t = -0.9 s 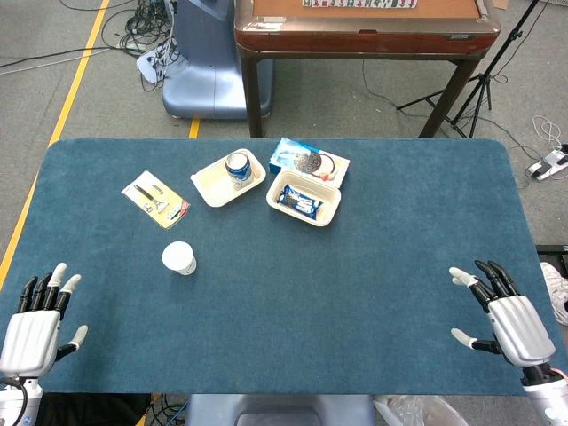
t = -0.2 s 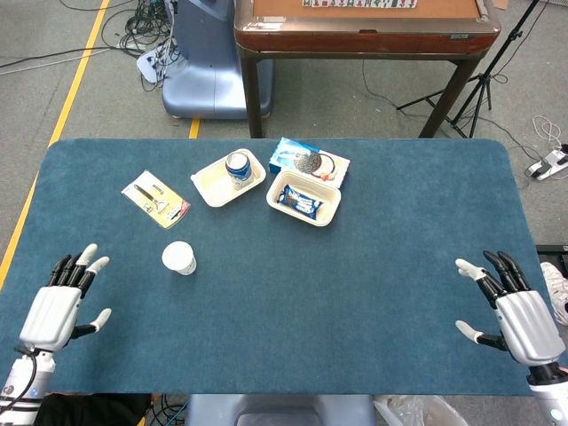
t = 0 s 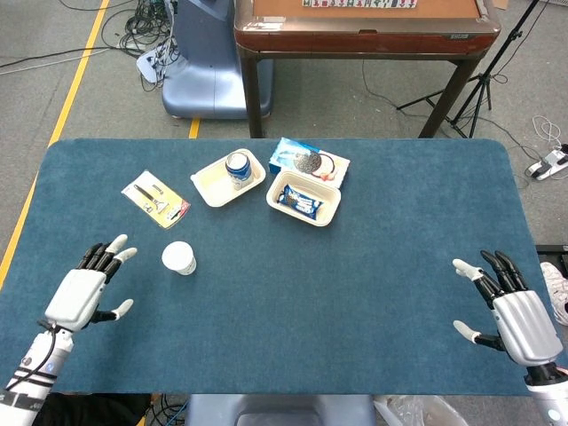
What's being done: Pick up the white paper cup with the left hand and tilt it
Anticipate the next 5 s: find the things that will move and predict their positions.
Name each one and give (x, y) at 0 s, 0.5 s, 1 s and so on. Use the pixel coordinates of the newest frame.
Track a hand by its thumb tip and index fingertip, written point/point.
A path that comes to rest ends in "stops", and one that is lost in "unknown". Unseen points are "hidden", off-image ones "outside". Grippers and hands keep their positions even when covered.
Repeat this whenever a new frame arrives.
white paper cup: (179, 257) (179, 257) (179, 257) (180, 257) (181, 257) (192, 255) (213, 253) (202, 256) (196, 259) stops
left robot hand: (131, 302)/(136, 250) (168, 285)/(180, 237) (182, 280)/(194, 233) (177, 274)/(187, 234) (178, 271)/(186, 239) (190, 267)/(198, 238) (210, 266)/(217, 236) (194, 270)/(200, 234) (188, 275)/(199, 231) (201, 278)/(212, 241) (203, 275)/(212, 241)
right robot hand: (454, 322)/(454, 261) (456, 325)/(456, 264) (460, 327)/(461, 264) (461, 327)/(463, 264) (463, 327)/(465, 264) (464, 327)/(467, 265) (467, 327)/(471, 266) (468, 328)/(472, 266) (469, 329)/(473, 268) (474, 331)/(480, 269) (475, 331)/(480, 269)

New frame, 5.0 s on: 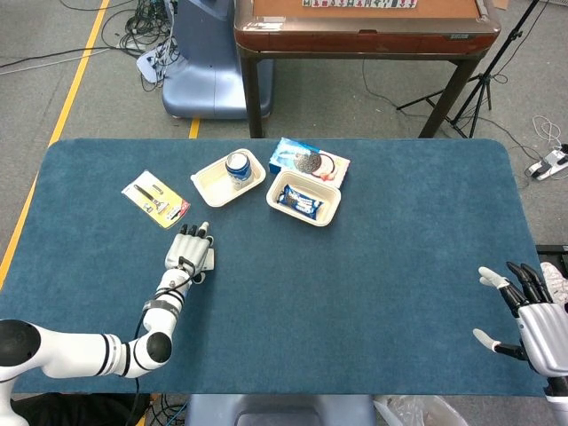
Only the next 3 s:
white paper cup: (196, 259) (196, 261) (196, 264) (210, 256) (216, 259) (207, 265) (201, 269)
left robot hand: (203, 275)/(212, 241) (203, 278)/(213, 245) (203, 279)/(213, 248) (216, 267)/(220, 243) (221, 269)/(226, 243) (212, 276)/(216, 243) (197, 276)/(201, 230)

